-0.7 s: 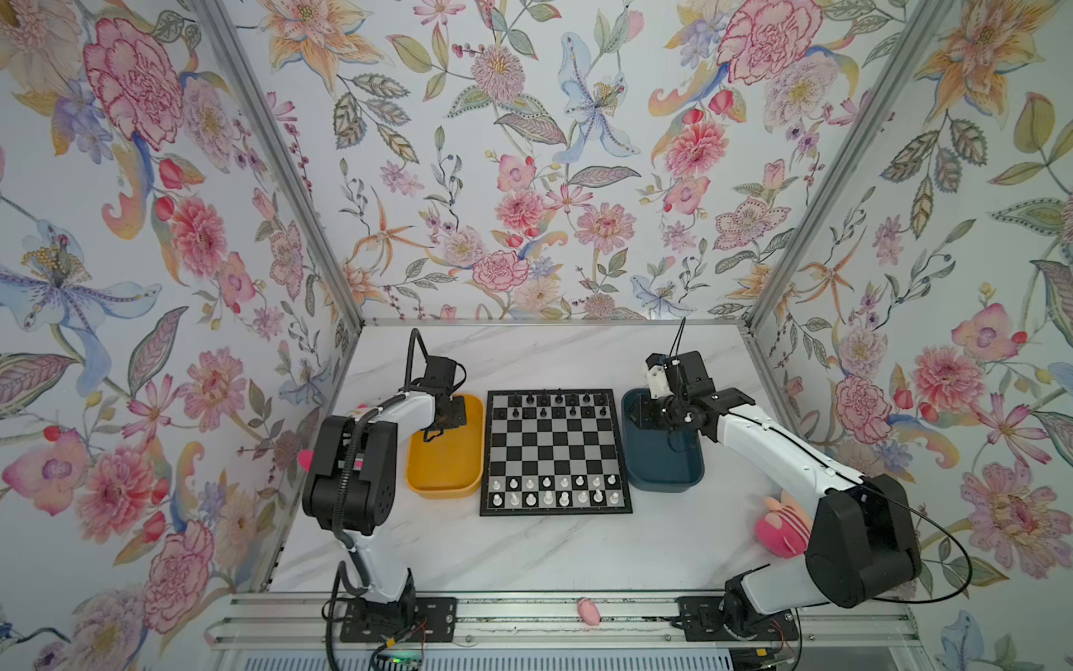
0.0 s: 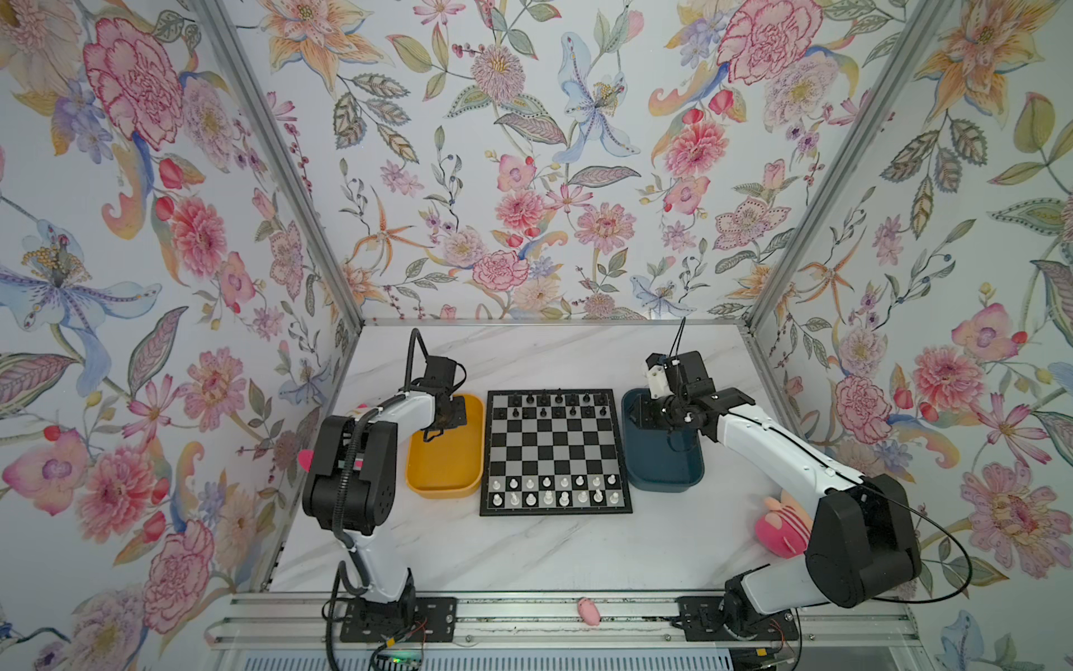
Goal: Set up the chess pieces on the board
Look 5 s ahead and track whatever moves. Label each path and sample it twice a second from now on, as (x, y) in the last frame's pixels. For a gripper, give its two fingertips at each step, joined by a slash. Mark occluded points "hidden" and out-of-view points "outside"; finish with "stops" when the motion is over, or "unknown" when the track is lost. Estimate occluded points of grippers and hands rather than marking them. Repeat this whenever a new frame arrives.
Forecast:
black chess piece: (441, 431) hidden hidden hidden (500, 401) stops
robot's left gripper: (446, 418)/(451, 418) (453, 398)/(457, 398) (487, 368)/(491, 368) (498, 382)/(503, 382) (500, 387)/(504, 388) (499, 393)/(503, 393) (499, 394)/(503, 394) (497, 395)/(505, 396) (495, 394)/(505, 395) (492, 380)/(504, 381) (484, 372)/(498, 373)

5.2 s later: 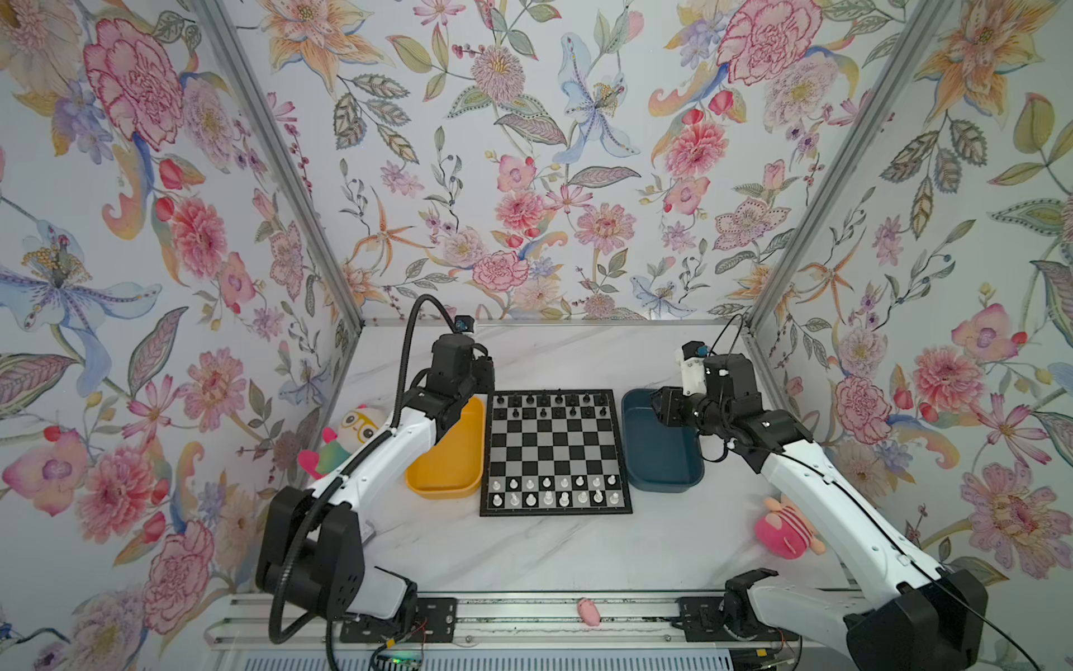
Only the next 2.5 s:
robot's left gripper: (474, 361)/(492, 362) (408, 366)/(457, 362) (367, 439)/(416, 427) (365, 433)/(413, 422) (380, 439)/(425, 435) (375, 416)/(420, 409)
robot's right gripper: (649, 398)/(666, 398) (660, 394)/(702, 387) (665, 424)/(710, 413) (676, 427)/(719, 421) (676, 422)/(717, 418) (680, 413)/(721, 411)

